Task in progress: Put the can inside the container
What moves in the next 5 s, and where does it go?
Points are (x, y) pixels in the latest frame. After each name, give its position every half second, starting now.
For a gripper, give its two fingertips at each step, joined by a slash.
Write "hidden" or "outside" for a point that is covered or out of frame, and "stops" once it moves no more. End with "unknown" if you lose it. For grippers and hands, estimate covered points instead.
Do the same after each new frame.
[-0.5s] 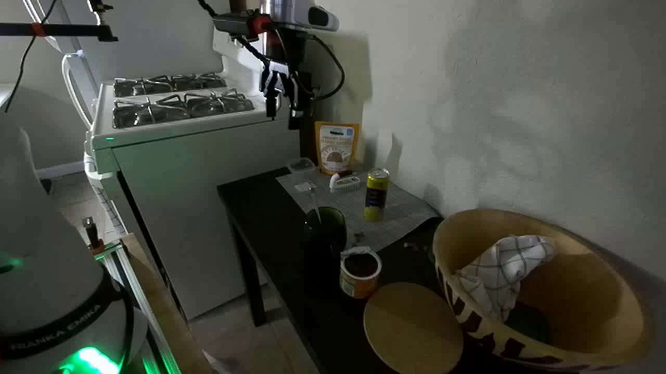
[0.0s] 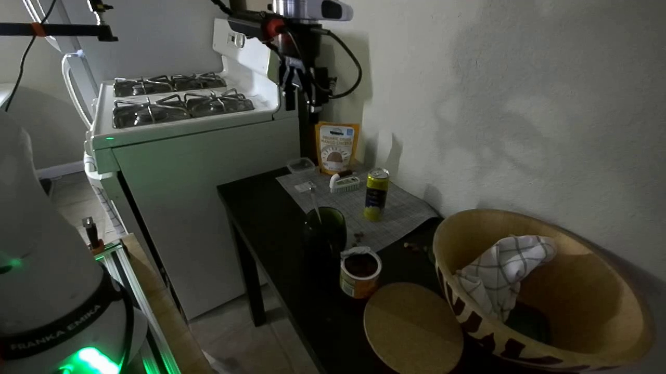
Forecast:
yellow can: (376, 194) (376, 194) (376, 194) (376, 194) (376, 194) (376, 194) (376, 194) (376, 194) (374, 192) (361, 179) (336, 156)
gripper: (314, 124)/(293, 112) (370, 135)/(346, 117) (388, 155)/(362, 134) (390, 156)/(364, 135) (390, 158)/(364, 141) (388, 173)/(361, 158) (392, 179)/(366, 166) (393, 181)/(366, 169) (387, 183)/(370, 175) (377, 155)/(358, 150) (331, 107)/(311, 104)

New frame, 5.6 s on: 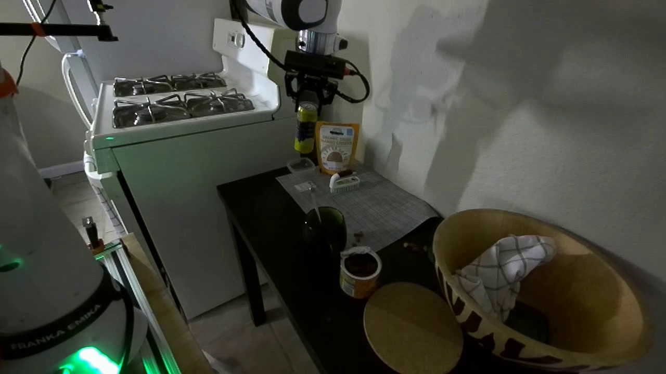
yellow can: (306, 128) (306, 133) (306, 139) (302, 143) (300, 146) (301, 149) (300, 154) (302, 154) stops
gripper: (318, 115)/(299, 111) (313, 128)/(295, 128) (315, 125)/(297, 125) (311, 128)/(294, 128) (309, 132)/(292, 132) (310, 135)/(293, 135) (310, 140)/(292, 140) (316, 140)/(299, 140) (317, 139)/(300, 140) (315, 139)/(298, 139) (320, 134)/(294, 135)

